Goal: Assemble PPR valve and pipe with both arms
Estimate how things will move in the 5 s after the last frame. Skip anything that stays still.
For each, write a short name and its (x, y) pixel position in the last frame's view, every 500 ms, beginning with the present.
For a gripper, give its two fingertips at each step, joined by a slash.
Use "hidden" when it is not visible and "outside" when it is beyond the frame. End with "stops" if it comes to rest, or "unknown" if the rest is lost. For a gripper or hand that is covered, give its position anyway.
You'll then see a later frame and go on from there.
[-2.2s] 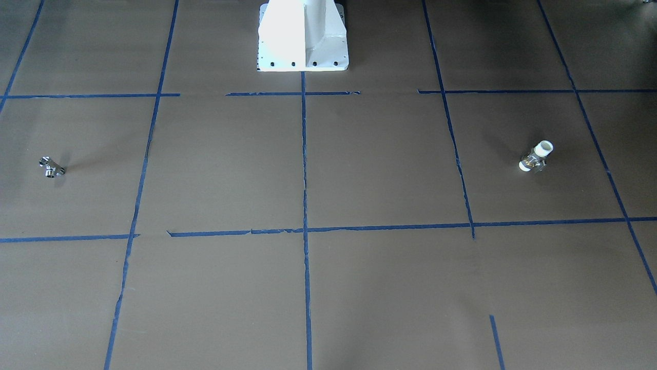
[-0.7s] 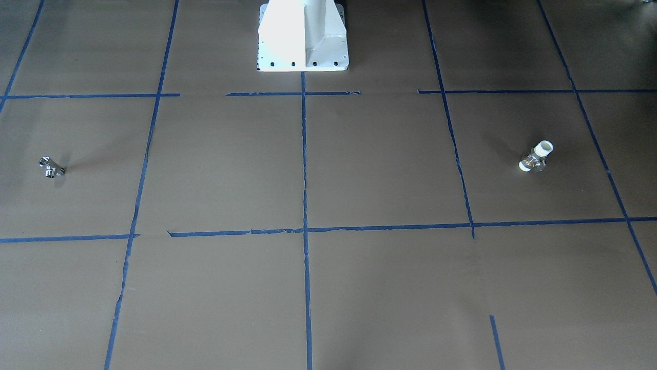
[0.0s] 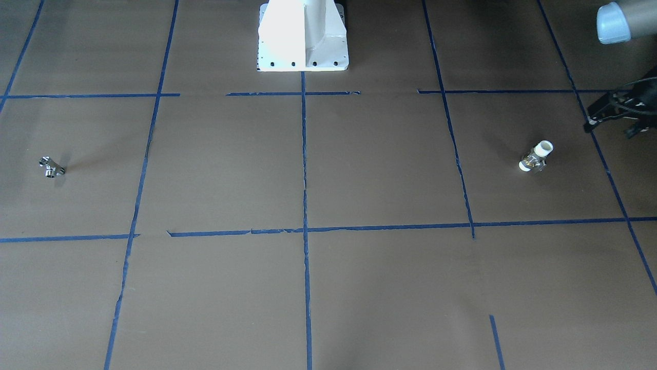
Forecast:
white PPR valve: (536, 156) (536, 156) (536, 156) (536, 156) (535, 156) (534, 156) (507, 159) (478, 163) (435, 165) (334, 162) (311, 159)
robot's left gripper: (626, 137)/(588, 131) (574, 148)/(538, 147) (565, 152)/(530, 151) (562, 152)/(528, 151) (557, 151)/(524, 149) (546, 152)/(526, 150) (538, 146)/(522, 144) (504, 155)/(488, 155) (404, 154)/(388, 157) (329, 153)/(313, 158) (311, 152)/(295, 157)

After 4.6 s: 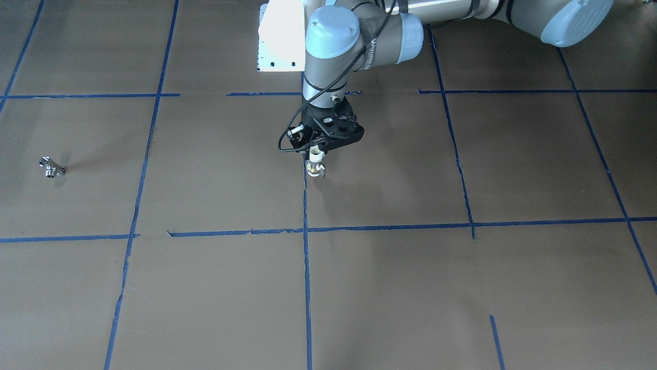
robot's left gripper: (322, 154)/(306, 159) (311, 151)/(295, 156) (311, 150)/(295, 154) (323, 147)/(292, 157) (336, 136)/(301, 143) (405, 133)/(367, 132) (543, 147)/(502, 138) outside/(652, 125) outside stops
robot's right gripper: outside outside outside outside outside outside outside outside outside (36, 160)/outside (55, 158)/(20, 157)

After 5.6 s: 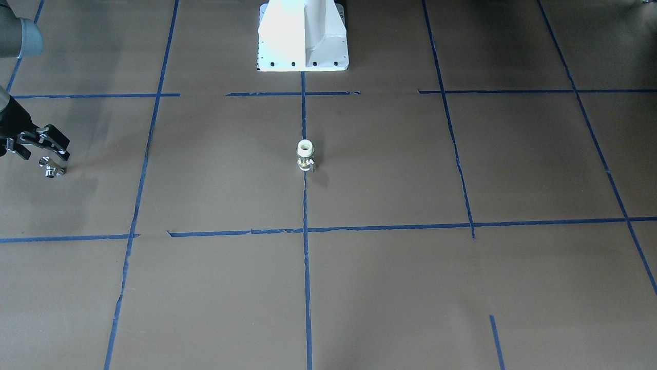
small chrome pipe fitting: (51, 166) (51, 166) (51, 166) (51, 166) (51, 166) (71, 163) (106, 158) (140, 153) (200, 141) (264, 129) (298, 127)
robot's right gripper: (67, 159)/(31, 158) (64, 162)/(28, 161) (64, 162)/(31, 162) (64, 163)/(34, 163) (62, 164)/(37, 164) (60, 162)/(49, 162) (90, 158)/(78, 158) (160, 143)/(148, 140) (243, 112)/(233, 108) (288, 107)/(278, 102) (312, 120)/(302, 114)

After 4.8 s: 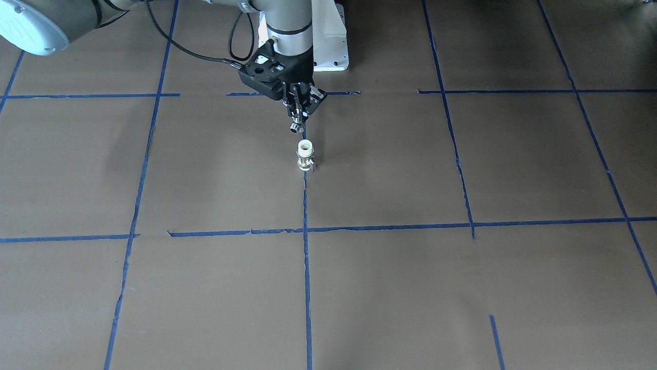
small chrome pipe fitting: (298, 122) (298, 132) (301, 138) stops
robot's right gripper: (305, 113)/(295, 108) (309, 125)/(299, 120) (307, 130)/(297, 124) (314, 132)/(304, 126) (314, 132)/(304, 126) (314, 130)/(304, 124) (314, 132)/(304, 126) stops

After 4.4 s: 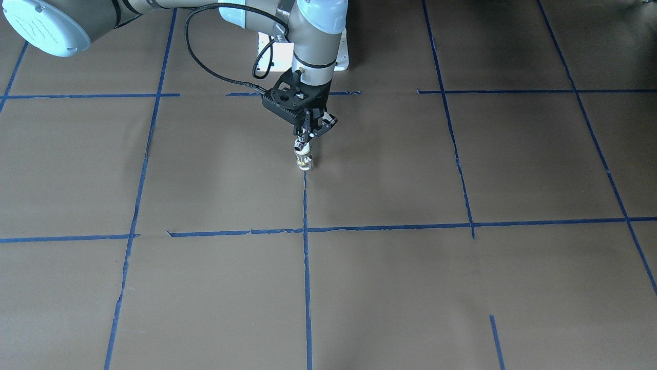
robot's right gripper: (311, 133)/(301, 127) (310, 134)/(300, 128) (315, 136)/(296, 125) (323, 136)/(289, 118) (297, 155)/(258, 140) (201, 195)/(154, 188) (60, 202)/(6, 207) outside outside outside outside

